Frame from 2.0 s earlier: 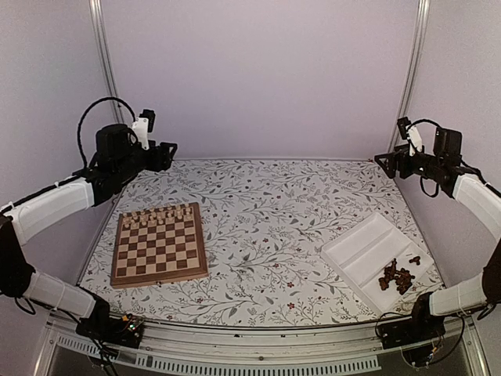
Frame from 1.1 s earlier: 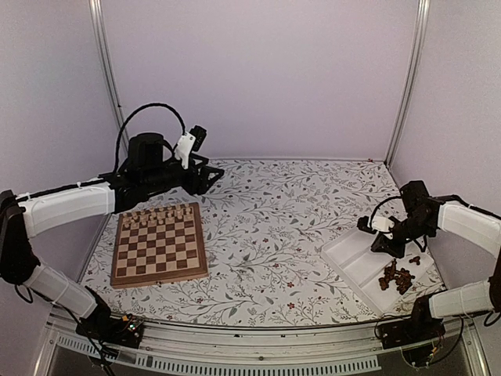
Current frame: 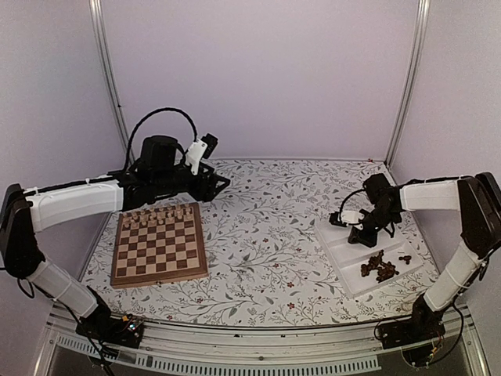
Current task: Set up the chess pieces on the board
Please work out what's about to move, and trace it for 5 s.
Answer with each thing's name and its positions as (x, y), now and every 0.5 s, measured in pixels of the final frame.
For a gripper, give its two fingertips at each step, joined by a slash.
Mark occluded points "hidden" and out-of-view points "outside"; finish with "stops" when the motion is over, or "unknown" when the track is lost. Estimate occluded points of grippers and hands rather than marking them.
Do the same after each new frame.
wooden chessboard: (159, 244) (159, 244) (159, 244) (159, 244) (170, 242) (198, 241) (229, 245) (237, 246) stops
white divided tray: (367, 249) (362, 241) (362, 241) (362, 241) (362, 241) (362, 241) (362, 241) (362, 241) (361, 240) (358, 237) (353, 234)
tall dark chess piece: (379, 256) (371, 250) (371, 250) (371, 250) (371, 250) (371, 250) (371, 250) (371, 250) (372, 248) (369, 241) (366, 233)
short dark chess piece: (365, 270) (354, 261) (354, 261) (354, 261) (354, 261) (354, 261) (354, 261) (354, 261) (356, 260) (360, 256) (365, 251)
robot's left gripper: (213, 171)/(229, 183) (147, 169)/(176, 172) (99, 217)/(124, 207) (108, 242)/(132, 230) (125, 246)/(149, 237) (152, 239)/(177, 237) (186, 237)/(211, 241) (182, 246)/(209, 252) (177, 235)/(204, 241) stops
robot's right gripper: (350, 241)/(350, 241) (345, 236)/(347, 228) (342, 231)/(344, 220) (373, 216)/(378, 209) (381, 212)/(387, 205) (384, 213)/(391, 207) (397, 223)/(404, 217) (398, 230)/(406, 225) (395, 223)/(399, 221) (386, 213)/(389, 211) (366, 199)/(369, 197)

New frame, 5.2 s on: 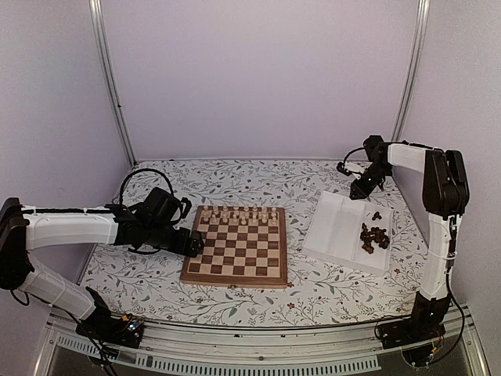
tall dark chess piece: (365, 229) (364, 230) (364, 230) (364, 230) (364, 230) (364, 228) (353, 216) (312, 217) (267, 236) (249, 256) (243, 264)
robot's left gripper: (176, 240)/(203, 246) (190, 208)/(216, 215) (229, 158)/(247, 167) (234, 173)/(250, 183) (235, 172)/(250, 183) (236, 173)/(252, 184) (254, 183)/(266, 194) (237, 164)/(250, 177) (212, 157)/(229, 167) (204, 159)/(221, 168) (202, 172)/(218, 180)
robot's right gripper: (352, 198)/(355, 196) (358, 197)/(363, 191) (368, 231)/(373, 226) (365, 232)/(370, 227) (363, 234)/(367, 231) (363, 232)/(366, 230) (359, 215)/(360, 213) (315, 206)/(315, 202) (260, 240)/(259, 236) (246, 259)/(245, 256) (248, 266)/(244, 257)

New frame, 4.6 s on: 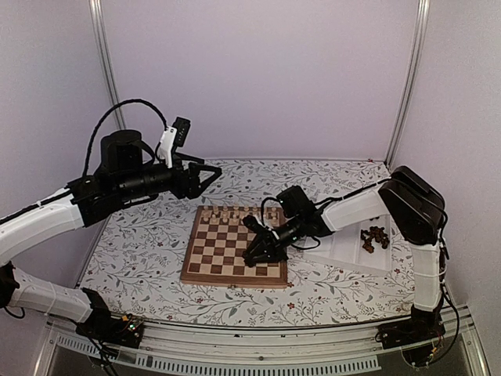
tall dark chess piece: (248, 260) (241, 266) (245, 262) (243, 263) (242, 264) (242, 262) (244, 258) (245, 253) (242, 252) (242, 251) (245, 234)
robot's left gripper: (203, 163)/(220, 171) (200, 175)/(217, 184) (199, 222)/(217, 230) (168, 207)/(190, 209) (166, 209)/(189, 209) (167, 211)/(190, 212) (183, 229)/(203, 231) (209, 240)/(220, 238) (228, 248)/(236, 244) (239, 249)/(243, 247) (242, 231)/(244, 231)
robot's right gripper: (246, 261)/(245, 258) (248, 264)/(244, 254) (267, 239)/(266, 227) (250, 268)/(252, 254) (247, 276)/(251, 261) (247, 272)/(248, 265) (249, 267)/(250, 262) (251, 258)/(252, 254) (249, 259)/(249, 255) (248, 260)/(249, 255) (258, 261)/(259, 247)

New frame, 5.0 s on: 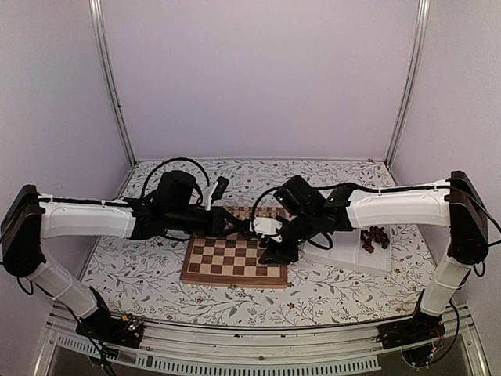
tall dark chess piece: (245, 232) (235, 249) (226, 263) stops
robot's left gripper: (240, 227)/(243, 227) (227, 234)/(231, 237) (228, 258)/(232, 261) (226, 255)/(231, 259) (225, 257)/(231, 262) (227, 245)/(239, 256) (250, 195)/(265, 205) (268, 200)/(282, 210) (269, 200)/(283, 209) (273, 204)/(286, 213) (274, 207)/(287, 216)
robot's right gripper: (261, 261)/(263, 245) (314, 223)/(317, 210) (315, 220)/(318, 206) (315, 220)/(318, 207) (314, 222)/(318, 208) (319, 216)/(323, 204) (363, 216)/(369, 209) (371, 249)/(376, 242) (369, 254)/(373, 249) (372, 249)/(373, 247) (367, 250)/(371, 244)

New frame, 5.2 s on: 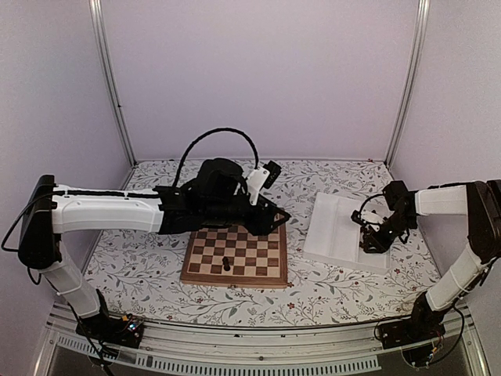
short dark chess piece: (365, 246) (366, 237) (346, 216) (339, 225) (339, 228) (327, 218) (317, 197) (314, 182) (311, 176) (300, 178) (278, 217)
robot's left gripper: (274, 207)/(288, 216) (288, 210)/(301, 220) (318, 221)/(326, 230) (332, 224)/(338, 229) (334, 226)/(336, 227) (321, 228)/(323, 229) (309, 191)/(311, 191) (312, 180)/(313, 180) (312, 181)/(314, 181) (242, 150)/(252, 150) (166, 157)/(180, 156)
robot's right gripper: (365, 250)/(370, 245) (368, 240)/(369, 238) (350, 221)/(350, 219) (342, 229)/(342, 227) (341, 232)/(341, 230) (341, 206)/(341, 196) (328, 177)/(326, 175) (321, 179)/(318, 179) (319, 180)/(319, 180) (306, 173)/(306, 172) (274, 239)/(274, 237)

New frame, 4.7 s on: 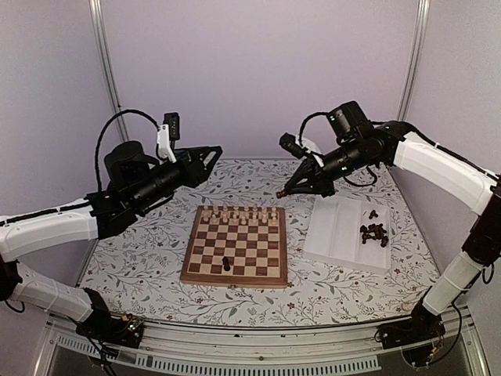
short dark chess piece: (283, 193) (276, 228) (269, 264) (261, 270) stops
robot's left gripper: (208, 149)/(220, 149) (161, 163)/(175, 162) (156, 172)/(171, 171) (155, 174)/(170, 173) (156, 176)/(171, 175) (156, 176)/(171, 176) (172, 183)/(185, 184) (202, 181)/(213, 184) (206, 181)/(218, 184) (206, 183)/(218, 187) (207, 185)/(218, 189)
robot's right gripper: (287, 191)/(287, 190) (273, 250)/(273, 248) (268, 263)/(268, 261) (260, 270)/(260, 268) (261, 269)/(261, 267) (261, 272)/(259, 263) (286, 222)/(286, 212) (369, 216)/(373, 211) (379, 234)/(383, 227) (383, 243)/(386, 236) (384, 243)/(387, 237)

